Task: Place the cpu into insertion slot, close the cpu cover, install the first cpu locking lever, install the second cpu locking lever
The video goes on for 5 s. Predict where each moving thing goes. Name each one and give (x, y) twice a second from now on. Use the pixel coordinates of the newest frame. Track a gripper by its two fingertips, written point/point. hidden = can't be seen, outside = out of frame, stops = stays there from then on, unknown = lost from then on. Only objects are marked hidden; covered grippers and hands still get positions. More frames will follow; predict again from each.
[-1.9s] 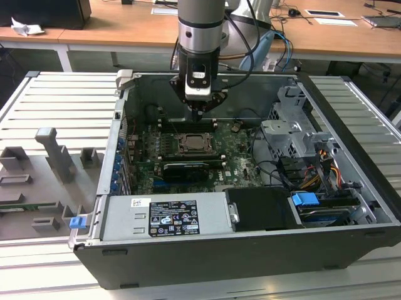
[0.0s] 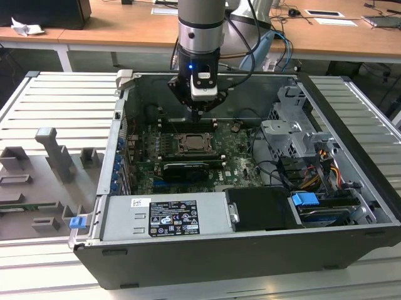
gripper: (196, 124)/(196, 124) (196, 124)/(196, 123) (196, 123)/(195, 123) (196, 123)/(195, 123) (195, 123)/(195, 123) (195, 123)/(195, 123) (195, 123)/(194, 123) (194, 124)/(194, 124) (193, 124)/(192, 124) (190, 124)/(190, 124) (185, 125)/(185, 125)

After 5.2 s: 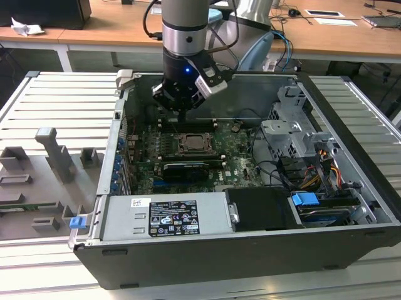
gripper: (182, 125)/(182, 125) (175, 126)/(175, 126) (168, 126)/(168, 126) (167, 126)/(166, 126) (165, 127)/(165, 127) (163, 127)/(163, 127) (160, 127)/(160, 127) (159, 127)/(159, 127) (159, 125)/(159, 125) (161, 123)/(161, 123) (163, 122)/(163, 122)

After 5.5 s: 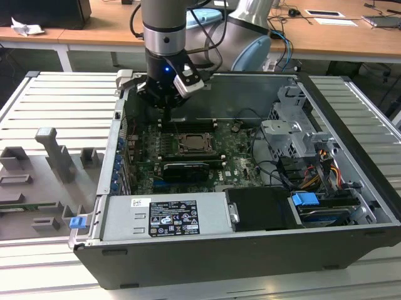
metal cpu locking lever: (176, 127) (181, 128) (186, 128) (191, 128) stops
gripper: (168, 122)/(168, 122) (174, 122)/(174, 122) (179, 123)/(178, 123) (183, 123)/(183, 123) (187, 121)/(187, 121) (188, 123)/(188, 123) (190, 125)/(189, 125) (190, 126)/(189, 126) stops

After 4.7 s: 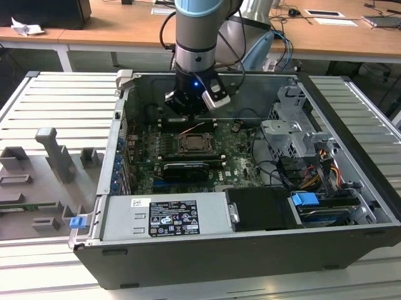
gripper: (190, 127)/(190, 127) (193, 127)/(193, 127) (196, 128)/(195, 128) (198, 129)/(198, 129) (199, 131)/(198, 131) (199, 132)/(199, 132) stops

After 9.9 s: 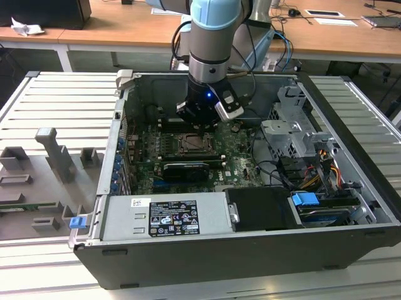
gripper: (201, 136)/(201, 136) (201, 130)/(201, 131) (202, 132)/(201, 132) (202, 132)/(201, 132) (202, 131)/(202, 131) (202, 132)/(201, 132) (202, 131)/(201, 131) (202, 127)/(201, 127) (202, 127)/(202, 127) (202, 131)/(202, 131) (202, 132)/(202, 132)

